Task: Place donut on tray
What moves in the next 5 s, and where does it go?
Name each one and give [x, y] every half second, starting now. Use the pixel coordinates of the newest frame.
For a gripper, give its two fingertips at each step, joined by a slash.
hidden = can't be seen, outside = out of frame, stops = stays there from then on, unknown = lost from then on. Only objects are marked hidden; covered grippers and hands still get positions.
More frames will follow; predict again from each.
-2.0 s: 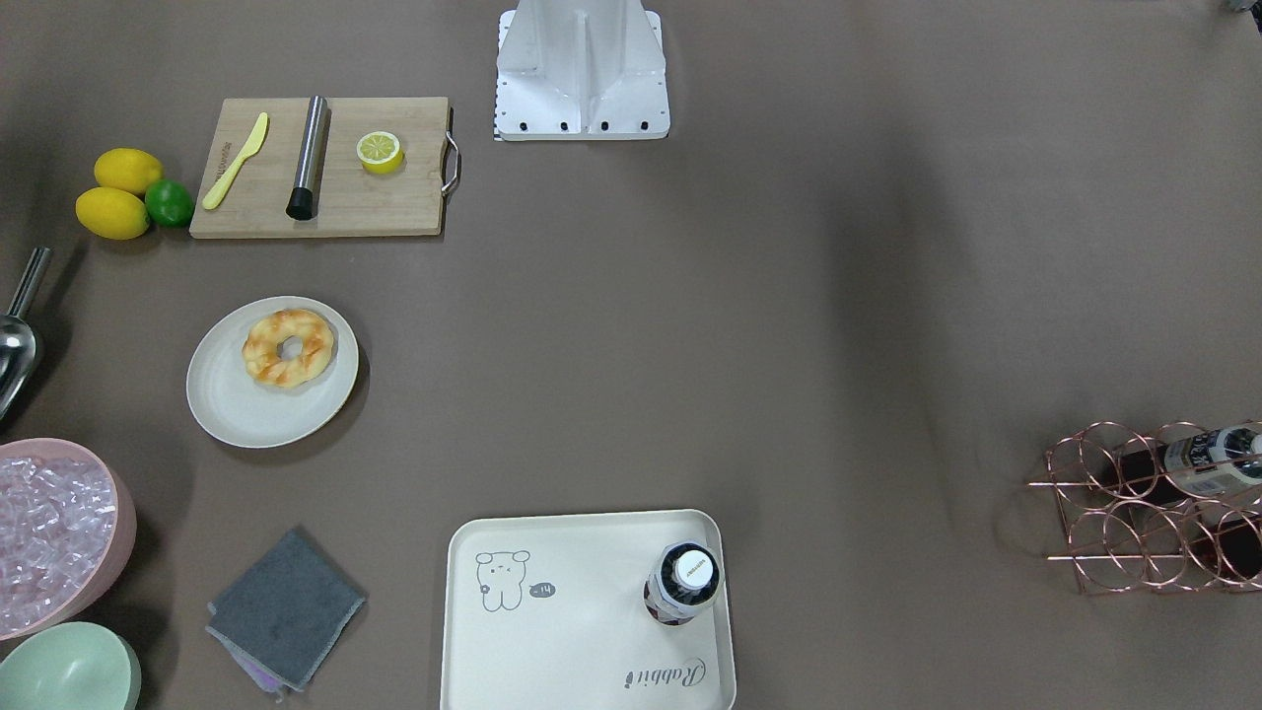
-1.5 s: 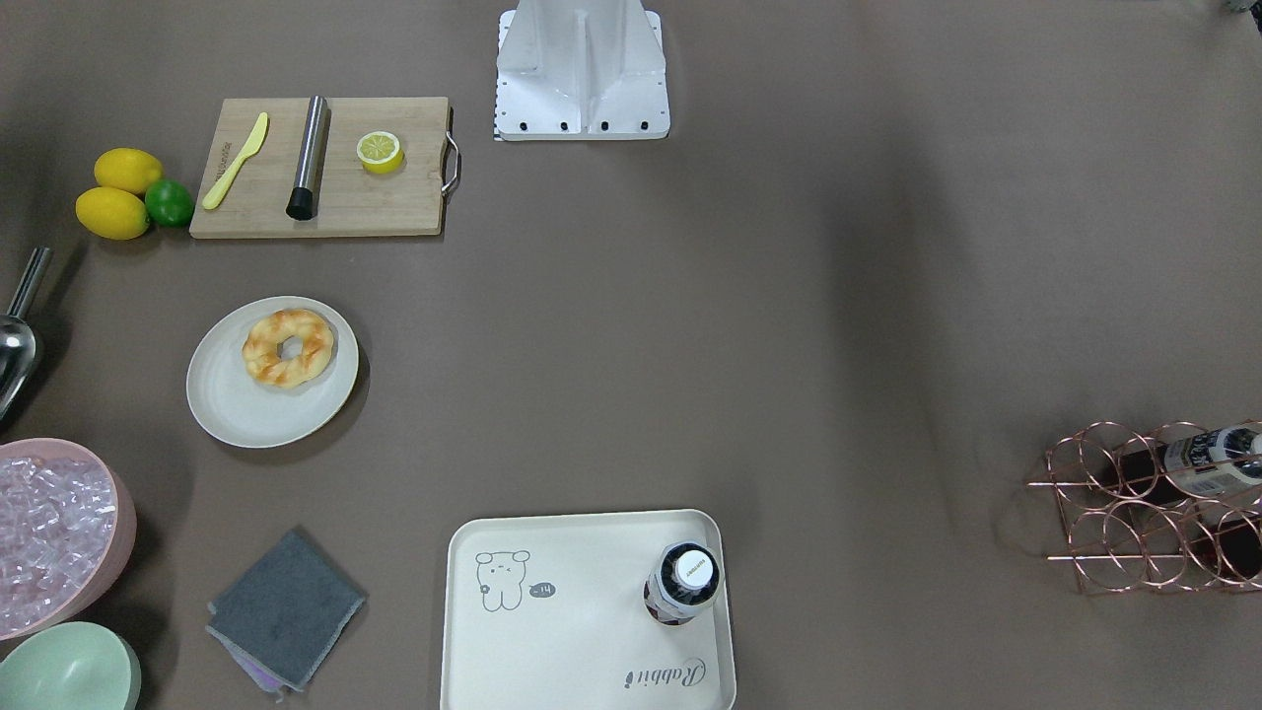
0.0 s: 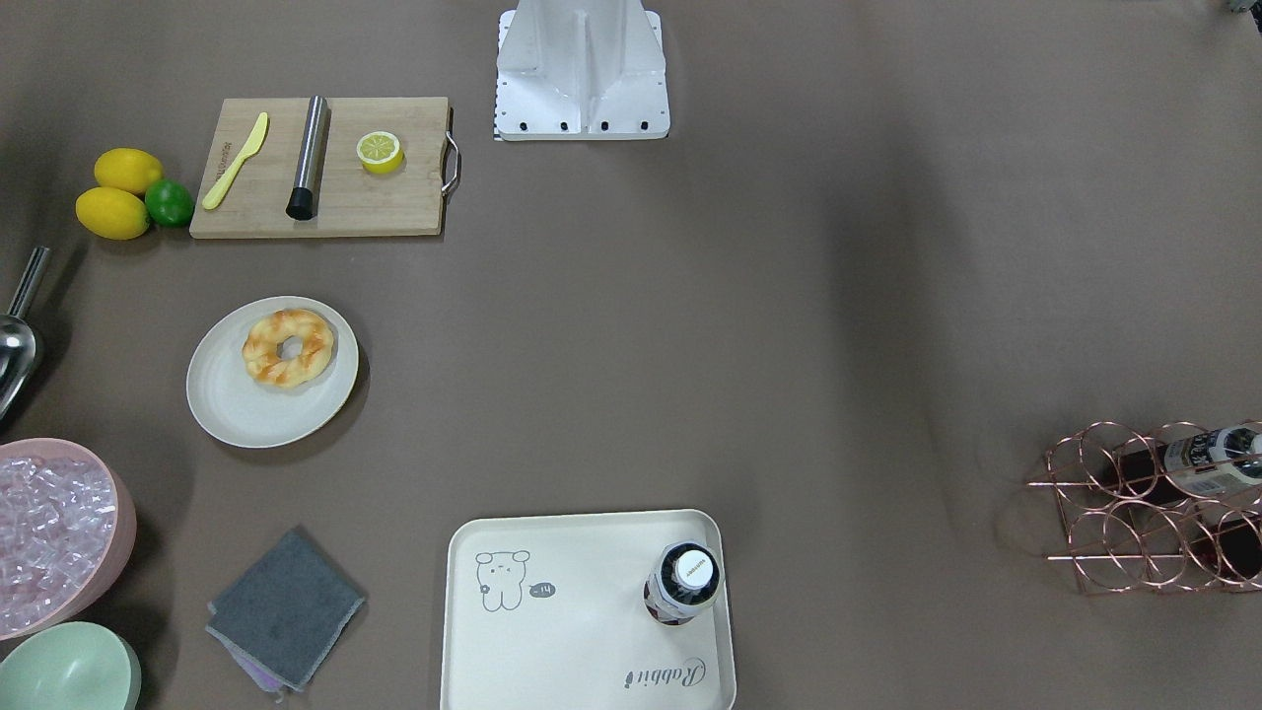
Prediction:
black robot gripper: outside outside outside outside [101, 339]/[87, 333] [147, 362]/[131, 355] [199, 380]/[181, 372] [222, 378]/[205, 370] [227, 375]/[210, 367] [232, 373]/[215, 365] [216, 374]/[210, 370]

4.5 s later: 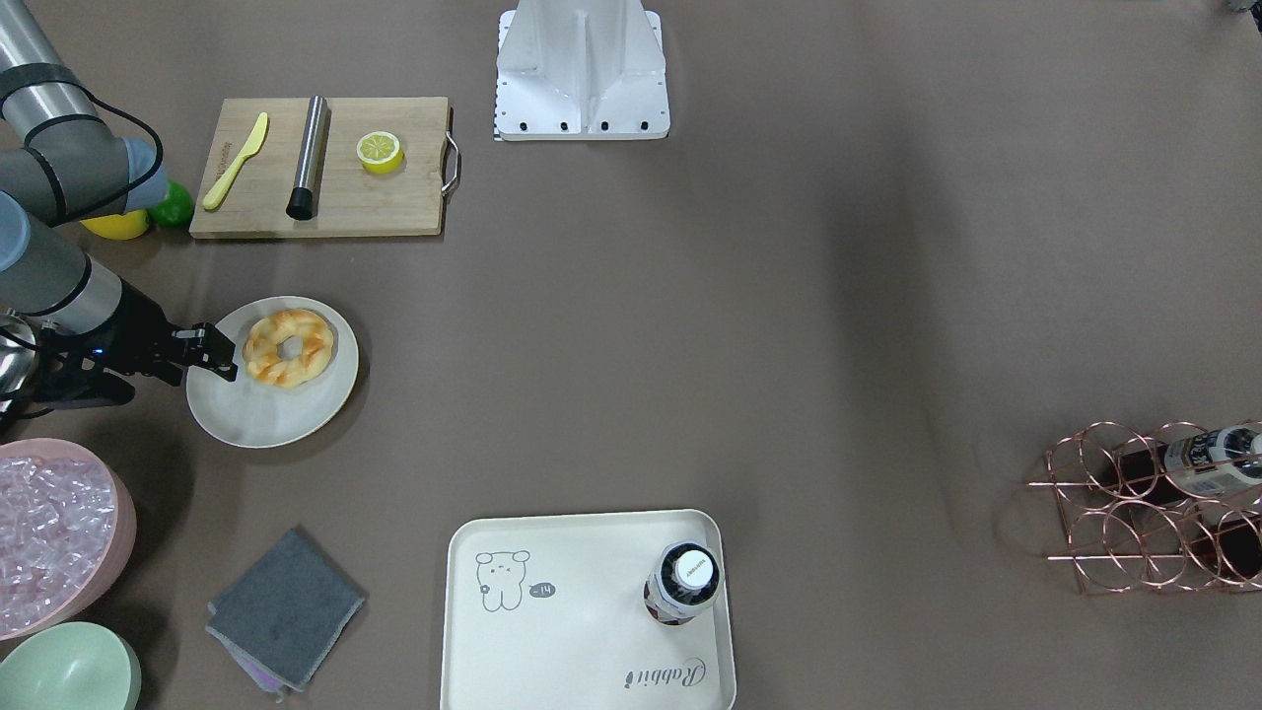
white round plate: [272, 371] [287, 369] [302, 365] [338, 378] [373, 391] [415, 445] [466, 509] [518, 571] [526, 595] [522, 609] [519, 621]
golden donut: [288, 347] [304, 346] [318, 341] [354, 353] [389, 364] [432, 416] [482, 478] [532, 538] [541, 564] [538, 582] [536, 598]
black robot gripper: [233, 373]/[215, 365] [217, 373]/[210, 369] [229, 369]/[221, 365] [262, 381]/[254, 377] [294, 394]/[286, 390] [331, 444]/[323, 438] [385, 501]/[377, 496] [440, 555]/[433, 551] [452, 578]/[444, 573] [452, 594]/[444, 587] [450, 605]/[442, 597]

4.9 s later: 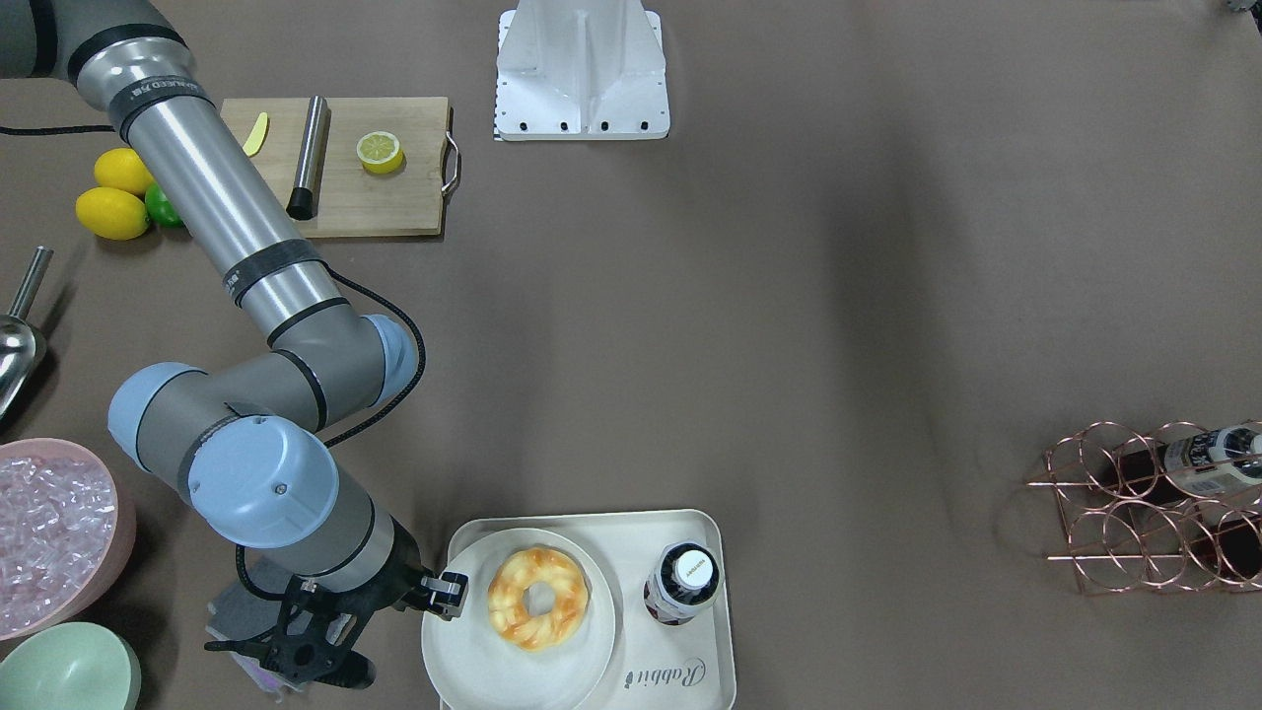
black robot gripper: [452, 607]/[444, 600] [441, 590]/[431, 580] [431, 572]/[419, 560] [392, 533]/[378, 520] [298, 453]/[283, 443] [203, 372]/[188, 365] [89, 329]/[74, 324] outside outside outside outside

